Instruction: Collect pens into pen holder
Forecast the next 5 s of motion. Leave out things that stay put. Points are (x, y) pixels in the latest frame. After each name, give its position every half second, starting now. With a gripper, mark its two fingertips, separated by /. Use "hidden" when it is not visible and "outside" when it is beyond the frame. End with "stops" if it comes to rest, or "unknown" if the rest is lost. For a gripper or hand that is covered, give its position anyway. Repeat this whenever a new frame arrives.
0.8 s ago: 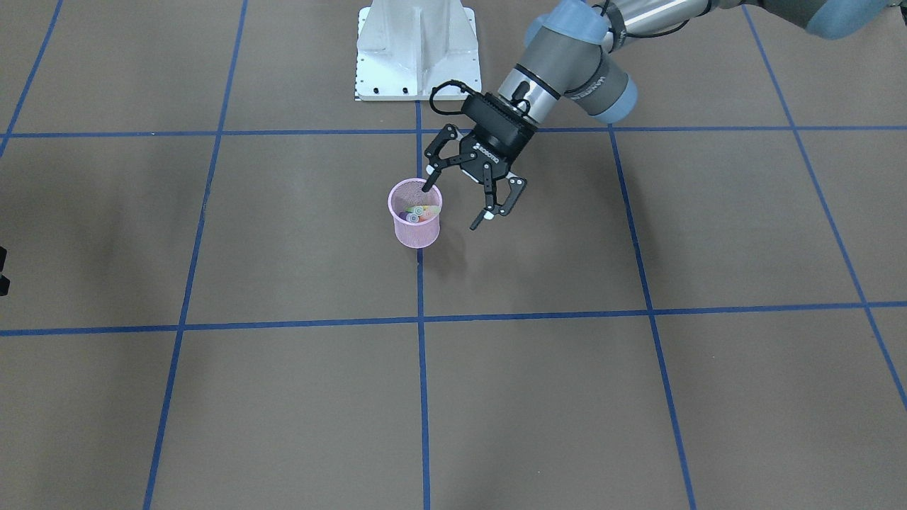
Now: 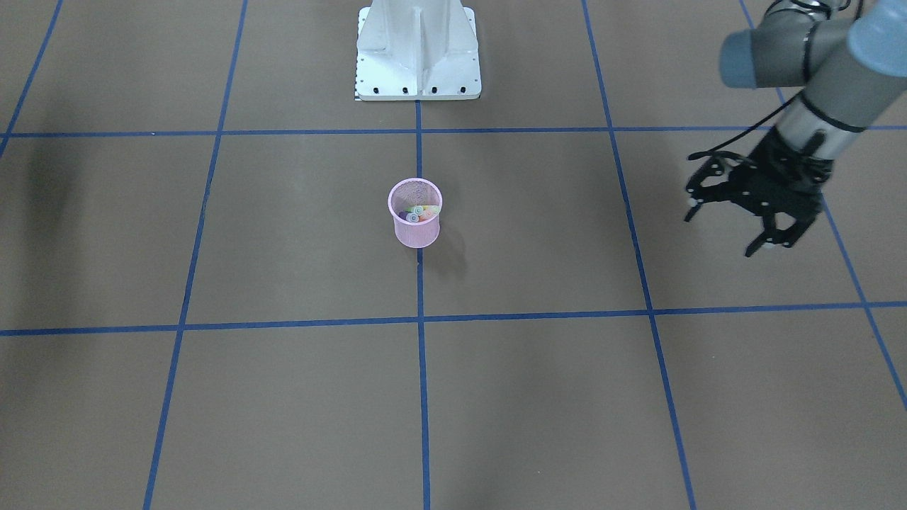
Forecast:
robot's left gripper: (743, 252)/(689, 220) outside/(879, 194) outside outside outside stops

